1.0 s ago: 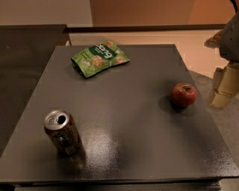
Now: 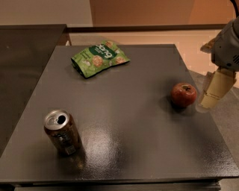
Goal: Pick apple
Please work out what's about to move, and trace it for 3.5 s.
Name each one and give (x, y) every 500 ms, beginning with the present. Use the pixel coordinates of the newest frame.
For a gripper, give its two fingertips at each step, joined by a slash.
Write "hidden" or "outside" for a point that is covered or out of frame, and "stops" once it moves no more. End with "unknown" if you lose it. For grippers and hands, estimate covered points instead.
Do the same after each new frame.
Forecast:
red apple: (184, 95) (184, 95) (184, 95) (184, 95) (183, 97) (182, 96) (182, 88) (181, 71)
robot gripper: (200, 110)/(201, 50) (192, 112)/(196, 57) (187, 116)/(191, 65) (184, 120)/(187, 73) (181, 117)/(182, 83) (178, 110)/(177, 88) (177, 103)/(177, 80) (177, 85)/(177, 63)

